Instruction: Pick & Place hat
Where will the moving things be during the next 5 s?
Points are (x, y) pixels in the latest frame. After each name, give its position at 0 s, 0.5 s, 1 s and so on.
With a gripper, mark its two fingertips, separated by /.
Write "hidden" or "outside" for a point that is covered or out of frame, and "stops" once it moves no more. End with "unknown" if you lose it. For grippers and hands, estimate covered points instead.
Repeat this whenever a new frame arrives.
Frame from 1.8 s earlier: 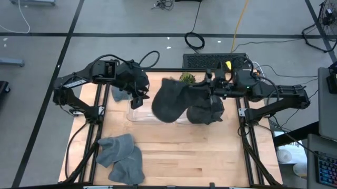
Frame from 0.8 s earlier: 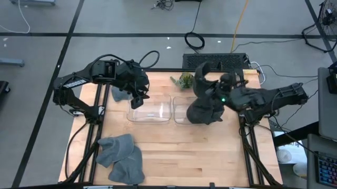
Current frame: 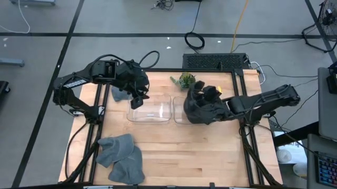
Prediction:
black baseball cap: (195, 102) (192, 107) (191, 108) (191, 108) (192, 108) (192, 108) stops
robot's right gripper: (191, 92)/(191, 92) (189, 99)/(189, 99) (192, 105)/(192, 105) (190, 103)/(193, 103) (185, 100)/(187, 99) (174, 97)/(174, 97) (169, 107)/(169, 107) (184, 109)/(184, 109) (193, 109)/(193, 109) (194, 105)/(194, 105) (185, 96)/(185, 95)

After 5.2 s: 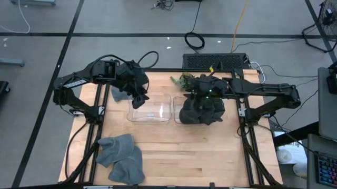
robot's left gripper: (147, 93)/(149, 98) (144, 101)/(147, 106) (132, 119)/(136, 123) (122, 137)/(127, 141) (107, 153)/(114, 157) (110, 160)/(117, 164) (119, 158)/(125, 162) (107, 145)/(114, 148) (107, 142)/(113, 145) (110, 144)/(116, 148) (113, 146)/(113, 146)
robot's right gripper: (183, 95)/(185, 91) (182, 100)/(185, 90) (183, 104)/(184, 93) (183, 104)/(184, 93) (183, 104)/(184, 92) (183, 104)/(184, 92) (183, 104)/(184, 92) (183, 104)/(184, 93) (182, 103)/(183, 92) stops

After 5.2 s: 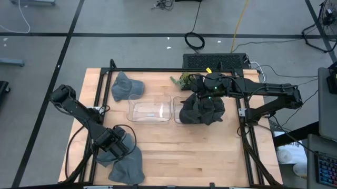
blue-gray baseball cap: (115, 149) (118, 138) (122, 126) (129, 107) (133, 90) (142, 79) (154, 77) (163, 79) (167, 80) (170, 79) (173, 78)
robot's left gripper: (112, 145)/(112, 145) (109, 137)/(109, 137) (120, 126)/(120, 126) (128, 107)/(128, 107) (131, 90)/(131, 90) (140, 80)/(140, 80) (152, 77)/(152, 77) (161, 82)/(161, 82) (161, 82)/(161, 82) (160, 86)/(161, 88) (152, 78)/(155, 83)
robot's right gripper: (180, 101)/(181, 90) (180, 102)/(181, 90) (180, 103)/(182, 93) (180, 104)/(182, 96) (177, 102)/(179, 97) (173, 88)/(176, 83) (174, 83)/(177, 79) (174, 83)/(177, 78) (175, 82)/(176, 82) (178, 84)/(178, 84) (189, 87)/(189, 87)

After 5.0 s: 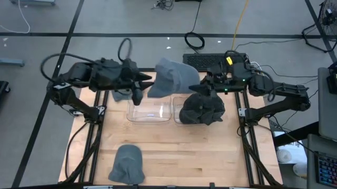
blue-gray baseball cap: (173, 78) (174, 85) (174, 87) (174, 89) (173, 87) (173, 86) (163, 84) (154, 82) (144, 80) (135, 80) (130, 86)
robot's left gripper: (152, 78)/(155, 83) (148, 76)/(150, 84) (149, 78)/(150, 87) (157, 90)/(155, 98) (155, 97)/(155, 98) (154, 90)/(154, 91) (145, 72)/(145, 72) (143, 67)/(143, 68) (142, 66)/(142, 66) (134, 67)/(134, 67) (133, 79)/(133, 79)
robot's right gripper: (189, 87)/(189, 87) (194, 91)/(194, 91) (197, 93)/(197, 93) (195, 94)/(195, 94) (194, 91)/(194, 91) (194, 92)/(193, 91) (204, 96)/(199, 84) (220, 98)/(217, 84) (226, 96)/(225, 84) (220, 104)/(220, 94) (220, 104)/(219, 94)

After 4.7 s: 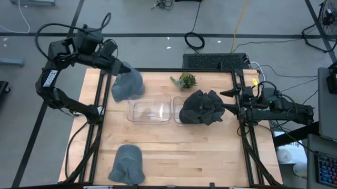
blue-gray baseball cap: (130, 81) (130, 89) (132, 96) (134, 103) (136, 109) stops
robot's left gripper: (131, 71)/(131, 71) (133, 83)/(134, 83) (138, 95)/(138, 95) (138, 101)/(138, 101) (136, 101)/(136, 101) (133, 98)/(138, 99) (139, 78)/(145, 79) (148, 77)/(151, 84) (151, 86)/(153, 95) (146, 96)/(146, 105) (138, 104)/(138, 112)

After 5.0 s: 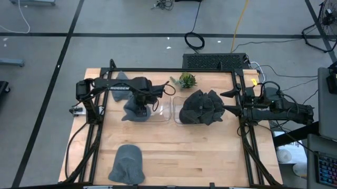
robot's left gripper: (138, 104)/(139, 112) (141, 96)/(143, 104) (129, 94)/(134, 101) (120, 113)/(123, 119) (113, 124)/(115, 133) (113, 134)/(114, 144) (117, 141)/(118, 151) (118, 136)/(120, 145) (120, 140)/(120, 149) (121, 141)/(121, 149) (125, 147)/(123, 155)

